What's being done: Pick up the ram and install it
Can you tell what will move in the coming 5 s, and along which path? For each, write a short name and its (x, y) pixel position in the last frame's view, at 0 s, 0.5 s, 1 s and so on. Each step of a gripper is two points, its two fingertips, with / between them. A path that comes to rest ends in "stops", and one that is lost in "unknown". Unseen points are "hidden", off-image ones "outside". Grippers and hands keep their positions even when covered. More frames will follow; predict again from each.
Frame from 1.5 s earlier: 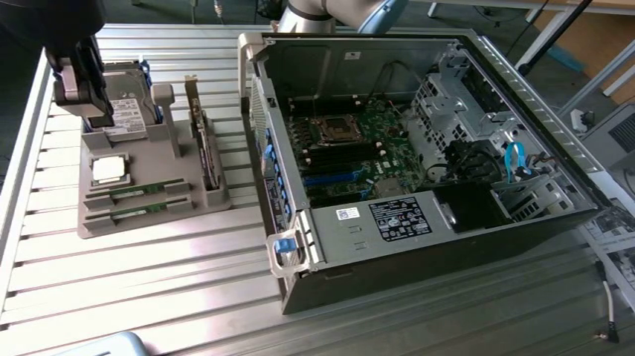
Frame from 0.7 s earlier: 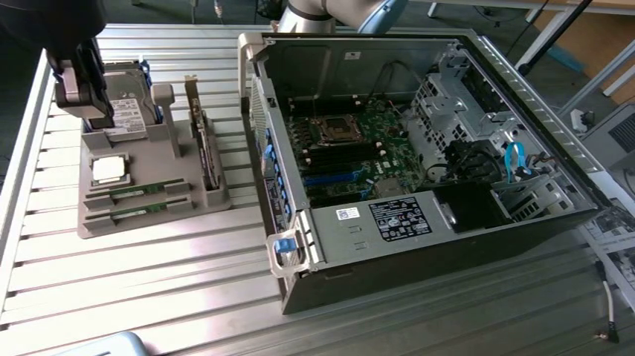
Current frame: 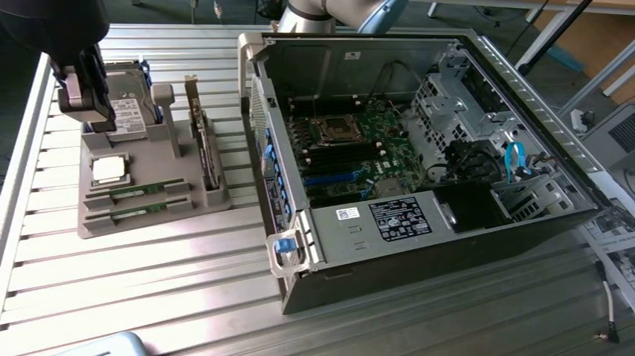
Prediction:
black two-finger gripper: (96, 121)/(104, 129) (98, 125)/(106, 132) (100, 129)/(108, 135) (101, 132)/(109, 138) (103, 135)/(110, 140) (104, 138)/(112, 143) (104, 140)/(112, 145) (104, 142)/(113, 147) (104, 144)/(113, 149) (104, 148)/(113, 151) (103, 152)/(112, 155)

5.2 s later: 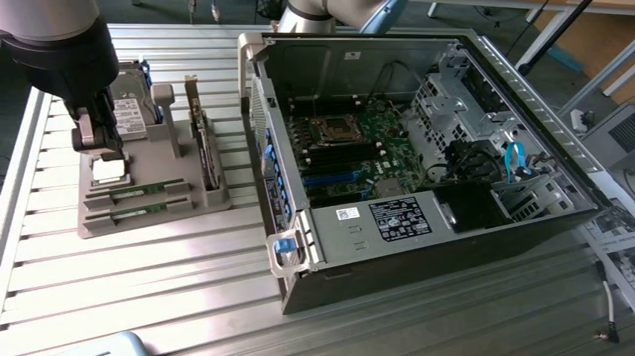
black two-finger gripper: (103, 153)/(112, 156) (102, 157)/(112, 159) (102, 159)/(112, 161) (103, 160)/(112, 162) (104, 164)/(114, 165) (107, 168)/(116, 168) (109, 172)/(118, 171) (110, 175)/(119, 173) (111, 178)/(120, 175) (112, 181)/(120, 177) (113, 184)/(121, 178)

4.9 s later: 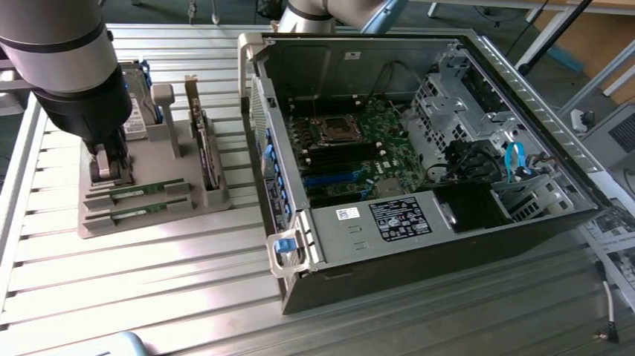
black two-finger gripper: (113, 184)/(121, 178) (112, 186)/(121, 180) (112, 188)/(120, 181) (111, 190)/(120, 183) (111, 194)/(120, 185) (111, 194)/(120, 185) (112, 196)/(121, 186) (113, 199)/(122, 188) (116, 201)/(124, 189) stops

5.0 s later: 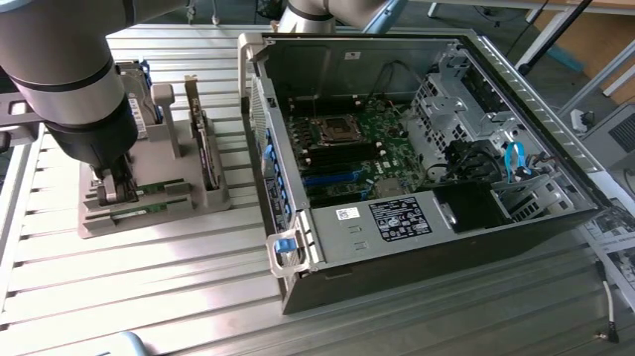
black two-finger gripper: (119, 204)/(126, 192) (119, 205)/(126, 193) (119, 207)/(126, 194) (120, 209)/(127, 195) (120, 210)/(127, 196) (121, 212)/(128, 198) (122, 214)/(129, 199) (123, 215)/(130, 200) (126, 214)/(132, 200) (133, 214)/(139, 199) (135, 213)/(141, 198)

